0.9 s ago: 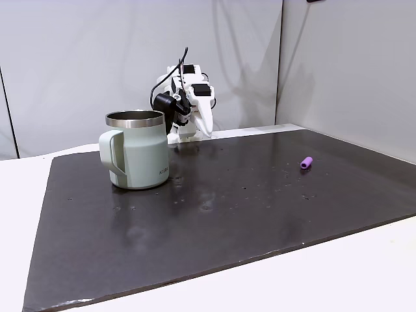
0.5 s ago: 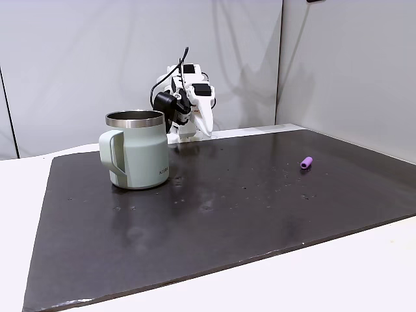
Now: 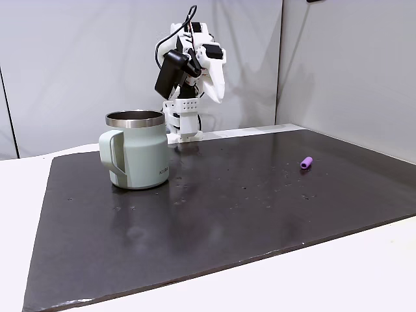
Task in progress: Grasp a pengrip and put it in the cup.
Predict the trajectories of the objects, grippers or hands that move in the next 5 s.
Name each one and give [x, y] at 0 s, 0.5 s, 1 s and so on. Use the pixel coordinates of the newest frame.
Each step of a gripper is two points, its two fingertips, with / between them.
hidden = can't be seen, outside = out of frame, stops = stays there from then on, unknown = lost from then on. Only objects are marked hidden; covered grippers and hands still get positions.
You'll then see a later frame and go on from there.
purple pen grip: [306, 162] [306, 162] [306, 162] [306, 162] [307, 162] [302, 151] [297, 139] [241, 100] [180, 77] [142, 75] [134, 82]
white robot gripper: [221, 101]/[218, 103] [261, 102]/[253, 107] [290, 124]/[274, 126] [309, 147]/[287, 147] [317, 166]/[294, 164] [311, 154]/[293, 151] [305, 142]/[292, 138] [245, 102]/[240, 100] [181, 78]/[181, 77] [142, 76]/[143, 75] [135, 83]/[136, 82]

